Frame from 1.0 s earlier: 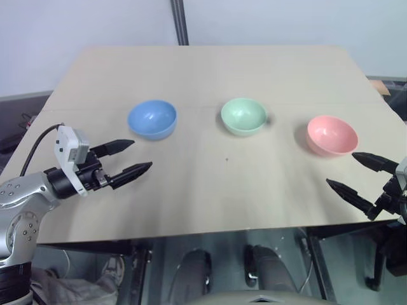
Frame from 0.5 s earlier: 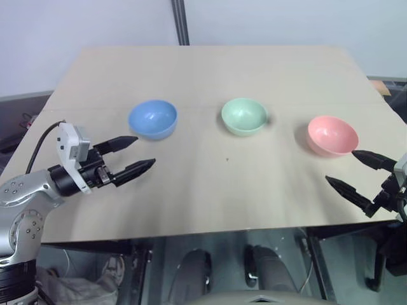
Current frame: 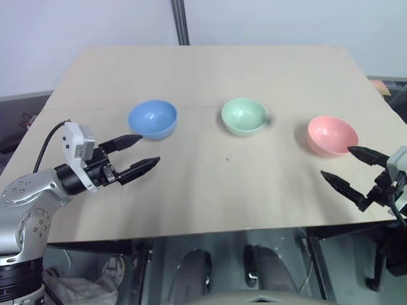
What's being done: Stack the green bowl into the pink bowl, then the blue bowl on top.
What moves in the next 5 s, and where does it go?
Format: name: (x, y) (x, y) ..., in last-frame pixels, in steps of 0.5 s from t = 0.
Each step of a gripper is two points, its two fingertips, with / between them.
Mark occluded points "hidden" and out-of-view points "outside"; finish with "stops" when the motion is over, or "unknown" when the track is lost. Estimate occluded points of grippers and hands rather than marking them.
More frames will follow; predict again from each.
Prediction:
pink bowl: (332, 136) (332, 136) (332, 133) (263, 159) (240, 158) (244, 153) (244, 152) (239, 159) stops
green bowl: (244, 117) (244, 117) (244, 117) (244, 117) (244, 117) (242, 116) (243, 116) (244, 112) (246, 106) (235, 126) (234, 154)
left gripper: (143, 136)/(160, 158) (176, 140)/(187, 169) (188, 139)/(198, 171) (182, 138)/(193, 167) (179, 137)/(191, 165) (175, 140)/(185, 170) (151, 136)/(167, 159) (151, 135)/(167, 159) (151, 135)/(168, 158) (149, 129)/(168, 151) (148, 121)/(169, 143)
right gripper: (347, 148)/(321, 171) (333, 130)/(307, 147) (319, 136)/(306, 144) (252, 172)/(247, 180) (225, 166)/(221, 191) (258, 118)/(254, 140) (251, 114)/(252, 137) (250, 120)/(251, 134) (250, 125)/(251, 131) (246, 136)/(249, 151) (245, 128)/(243, 157)

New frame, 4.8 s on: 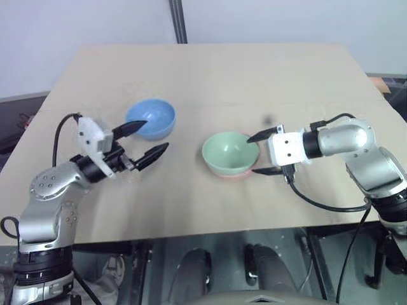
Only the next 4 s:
pink bowl: (237, 156) (240, 159) (243, 159) (244, 158) (245, 157) stops
green bowl: (231, 153) (238, 155) (243, 156) (244, 155) (245, 154) stops
blue bowl: (152, 119) (152, 119) (171, 114) (230, 114) (248, 129) (249, 144) (247, 149) stops
left gripper: (148, 121)/(169, 143) (150, 122)/(170, 144) (178, 129)/(186, 136) (229, 135)/(233, 142) (238, 148)/(240, 156) (239, 157)/(235, 166) (234, 131)/(230, 147) (196, 128)/(202, 144) (165, 146)/(177, 157)
right gripper: (246, 141)/(251, 170) (243, 109)/(230, 137) (254, 105)/(236, 131) (306, 106)/(280, 127) (340, 151)/(311, 173) (350, 164)/(318, 191) (341, 154)/(311, 183) (325, 152)/(302, 180) (317, 154)/(299, 180)

